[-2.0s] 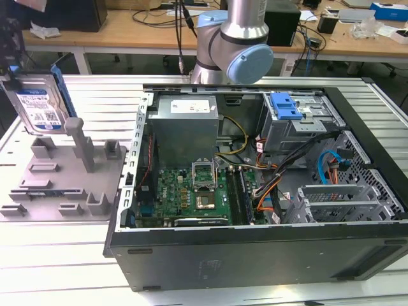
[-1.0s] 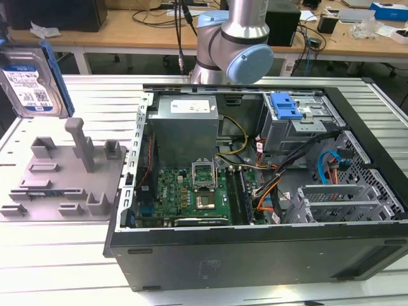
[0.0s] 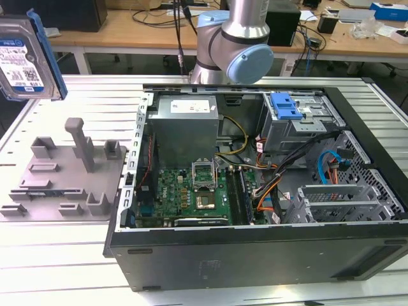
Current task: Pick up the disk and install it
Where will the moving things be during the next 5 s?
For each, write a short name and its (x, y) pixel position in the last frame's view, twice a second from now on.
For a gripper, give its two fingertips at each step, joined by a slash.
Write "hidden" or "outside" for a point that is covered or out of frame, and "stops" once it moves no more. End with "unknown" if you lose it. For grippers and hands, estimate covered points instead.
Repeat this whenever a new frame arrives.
hard disk in blue caddy: (21, 58) (19, 54) (17, 50) (15, 45) (18, 45) (24, 47) (31, 49) (39, 52) (46, 54) (58, 58) (74, 63)
gripper: outside outside outside outside outside (1, 27)/outside (6, 28)/outside (13, 29)/(4, 37) (23, 31)/(14, 39) (39, 34)/(30, 43) (52, 38)/(45, 47)

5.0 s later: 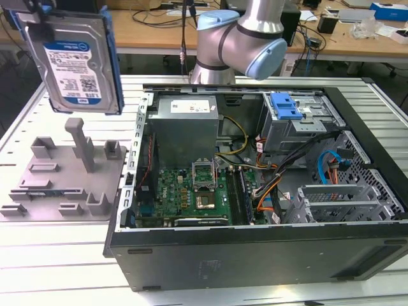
hard disk in blue caddy: (74, 63) (85, 67) (98, 71) (115, 76) (132, 80) (149, 85) (168, 92) (187, 99) (206, 105) (233, 114) (250, 117)
gripper: (52, 38)/(45, 47) (65, 42)/(58, 52) (77, 47)/(70, 56) (88, 50)/(82, 61) (105, 54)/(99, 64) (130, 58)/(126, 69) (152, 65)/(150, 77) (166, 70)/(165, 83) (185, 77)/(185, 91) (207, 84)/(208, 98) (230, 87)/(233, 102)

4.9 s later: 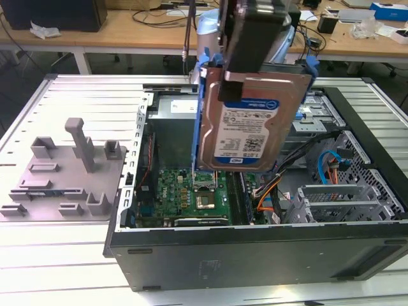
hard disk in blue caddy: (249, 117) (253, 118) (255, 118) (255, 118) (255, 118) (255, 117) (258, 115) (259, 116) (261, 117) (263, 117) (265, 118)
gripper: (226, 87)/(228, 101) (231, 87)/(234, 102) (231, 87)/(234, 102) (231, 87)/(234, 102) (231, 87)/(234, 102) (231, 86)/(234, 101) (233, 86)/(236, 101) (235, 87)/(238, 102) (235, 87)/(239, 102) (238, 88)/(242, 103) (239, 88)/(243, 104)

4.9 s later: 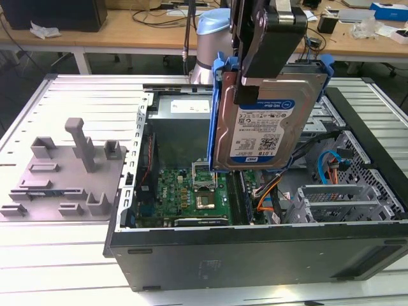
hard disk in blue caddy: (265, 118) (265, 118) (266, 119) (270, 121) (286, 124) (303, 125) (318, 125) (331, 125) (345, 126) (358, 126) (364, 127)
gripper: (239, 88)/(243, 104) (239, 88)/(243, 104) (239, 88)/(243, 104) (244, 91)/(249, 108) (262, 94)/(268, 111) (282, 94)/(289, 111) (297, 95)/(305, 111) (313, 95)/(322, 111) (328, 95)/(338, 111) (340, 95)/(351, 111) (356, 96)/(368, 112)

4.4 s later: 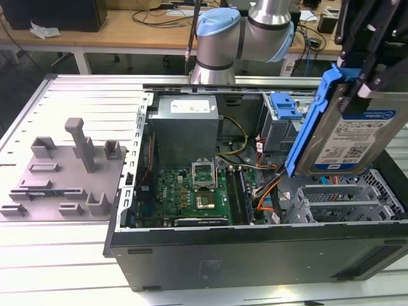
hard disk in blue caddy: (356, 126) (363, 127) (370, 128) (376, 129) (383, 130) (383, 131) (382, 132) (382, 132) (382, 133) stops
gripper: (338, 95)/(349, 111) (353, 95)/(364, 112) (361, 96)/(373, 112) (366, 98)/(379, 114) (367, 99)/(379, 115) (367, 99)/(379, 115) (366, 100)/(378, 116) (366, 101)/(378, 117) (365, 102)/(377, 118) stops

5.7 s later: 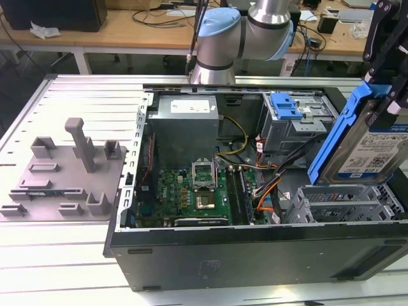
hard disk in blue caddy: (381, 138) (380, 140) (379, 142) (379, 144) (378, 145) (377, 147) (376, 149) (375, 150) (373, 153) (370, 158) (366, 163)
gripper: (365, 108)/(376, 124) (364, 110)/(375, 126) (364, 112)/(375, 128) (363, 115)/(374, 131) (362, 117)/(373, 133) (361, 119)/(372, 135) (360, 121)/(371, 137) (359, 122)/(370, 139) (359, 124)/(369, 140) (358, 126)/(368, 142) (354, 133)/(364, 150)

